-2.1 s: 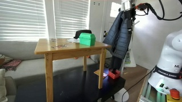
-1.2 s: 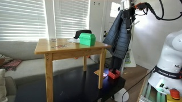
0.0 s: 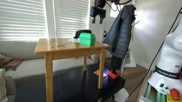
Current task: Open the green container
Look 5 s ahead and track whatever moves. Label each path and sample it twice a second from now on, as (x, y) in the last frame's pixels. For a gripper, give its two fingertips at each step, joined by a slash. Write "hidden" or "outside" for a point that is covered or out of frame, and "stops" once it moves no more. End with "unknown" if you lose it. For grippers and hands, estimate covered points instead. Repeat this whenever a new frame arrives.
green plastic container with hinged lid: (87, 39) (87, 39) (87, 39) (87, 39) (87, 39) (89, 39) (92, 38) (95, 39) (96, 39) stops
gripper: (101, 24)/(94, 24) (96, 29)/(89, 29) (95, 32)/(88, 33) (94, 34)/(88, 35) (93, 35)/(88, 37) (94, 34)/(90, 36) (97, 31)/(93, 36) (100, 31)/(95, 37) (100, 31)/(95, 36) (100, 31)/(96, 37) (101, 29)/(97, 36)

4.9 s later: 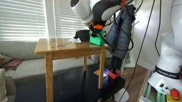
green plastic container with hinged lid: (97, 38) (97, 38) (96, 38) (95, 39) (94, 40) (94, 42) (93, 42) (93, 42) stops
gripper: (101, 30)/(97, 36) (101, 27)/(98, 34) (98, 29)/(96, 36) (97, 29)/(95, 37) (96, 29)/(95, 37) (96, 29)/(95, 38) (95, 29)/(95, 39) (93, 31)/(93, 41) (92, 33)/(92, 43) (92, 34)/(92, 43) (94, 31)/(93, 38)

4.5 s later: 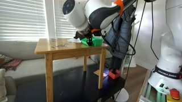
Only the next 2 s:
gripper: (92, 34)/(92, 43) (95, 30)/(93, 38) (99, 24)/(95, 28) (104, 22)/(99, 22) (106, 24)/(101, 24)

